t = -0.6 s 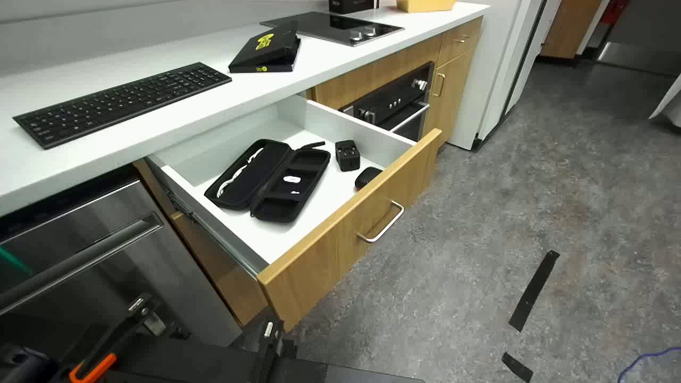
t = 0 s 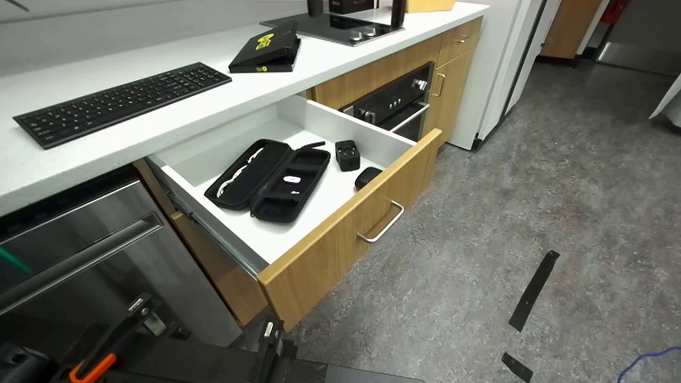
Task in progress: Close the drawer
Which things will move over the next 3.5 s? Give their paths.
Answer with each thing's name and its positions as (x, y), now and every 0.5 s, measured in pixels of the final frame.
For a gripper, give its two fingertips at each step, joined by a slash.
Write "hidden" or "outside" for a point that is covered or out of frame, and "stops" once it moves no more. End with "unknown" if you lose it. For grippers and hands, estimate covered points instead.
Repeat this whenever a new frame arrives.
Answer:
wooden drawer with metal handle: (300, 202) (300, 202) (300, 202) (300, 202) (294, 198) (262, 178) (238, 161) (223, 150)
black robot gripper: (316, 15)/(397, 27) (358, 75)/(431, 88) (400, 136)/(465, 150) (442, 196)/(499, 211) (419, 220)/(459, 242) (363, 196)/(395, 215) (320, 173)/(350, 185) (287, 156)/(316, 165)

